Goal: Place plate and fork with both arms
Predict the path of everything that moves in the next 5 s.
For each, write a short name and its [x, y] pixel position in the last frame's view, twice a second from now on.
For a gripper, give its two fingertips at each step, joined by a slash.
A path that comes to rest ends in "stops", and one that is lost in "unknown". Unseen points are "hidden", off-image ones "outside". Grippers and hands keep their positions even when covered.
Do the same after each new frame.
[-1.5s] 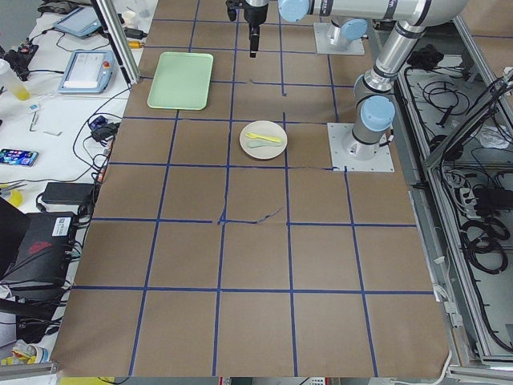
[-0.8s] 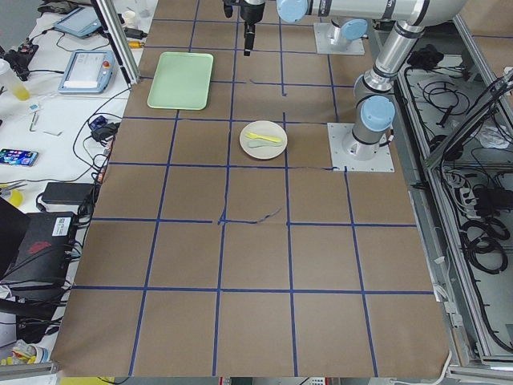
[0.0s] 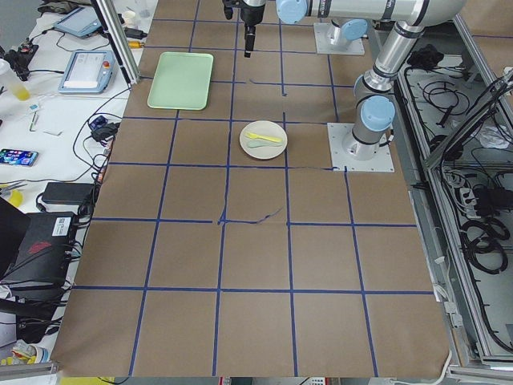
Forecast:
white round plate: [263, 140] [263, 140] [263, 140] [263, 140] [263, 140] [263, 140] [263, 141] [258, 135] [248, 119] hidden hidden
yellow plastic fork: [264, 137] [264, 137] [264, 137] [264, 137] [264, 137] [264, 137] [264, 138] [259, 132] [248, 115] hidden hidden
pale green spoon: [263, 144] [263, 144] [263, 144] [263, 144] [263, 144] [263, 144] [263, 146] [258, 139] [248, 123] hidden hidden
robot's left gripper: [247, 58]/[247, 42] [247, 58]/[246, 42] [246, 59]/[245, 42] [244, 102]/[245, 85] [257, 154]/[257, 136] [265, 167]/[265, 153] [265, 164]/[265, 159] [259, 153]/[259, 152] [253, 138]/[253, 137] [224, 113]/[224, 112] [196, 99]/[196, 98]

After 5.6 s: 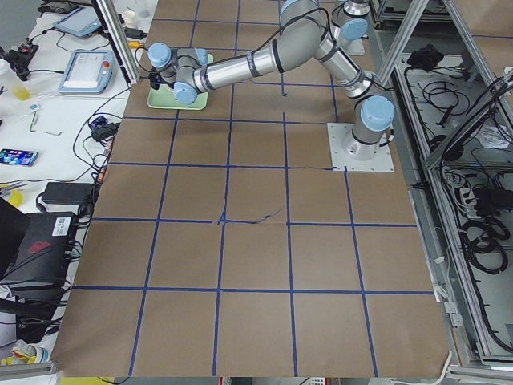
robot's left gripper: [185, 95]/[185, 94] [182, 95]/[182, 94] [180, 101]/[180, 92] [189, 106]/[189, 88] [214, 91]/[214, 74] [233, 72]/[232, 55] [238, 71]/[237, 54] [239, 72]/[238, 55] stops
robot's right gripper: outside outside outside outside outside outside [228, 10]/outside [203, 41]/[204, 30] [183, 62]/[190, 52] [180, 72]/[187, 63] [183, 76]/[188, 68]

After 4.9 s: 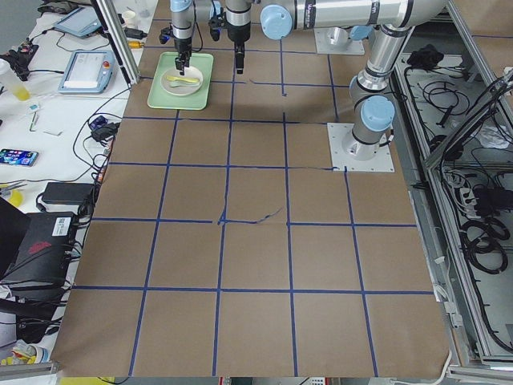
yellow plastic fork: [183, 79] [183, 79] [183, 79] [182, 76] [180, 70] [180, 61] [183, 52] [188, 59] [189, 62] stops
robot's right gripper: [183, 75]/[188, 67] [184, 79]/[188, 72] [185, 81]/[188, 75] [185, 82]/[188, 77] [185, 78]/[186, 77] [184, 64]/[185, 63] [191, 54]/[191, 53] [193, 63]/[193, 62] [193, 65]/[193, 64] [195, 64]/[195, 58] [204, 44]/[204, 33]

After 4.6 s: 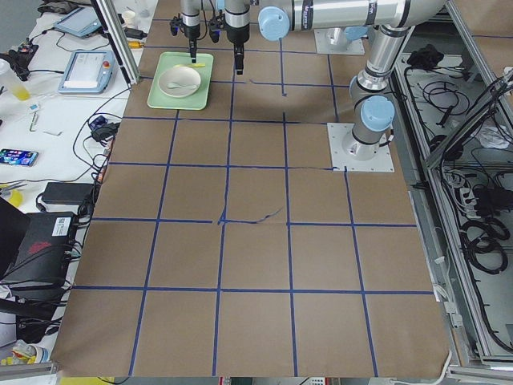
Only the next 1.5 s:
robot's right gripper: [195, 61]/[195, 53] [210, 35]/[210, 24] [237, 4]/outside outside

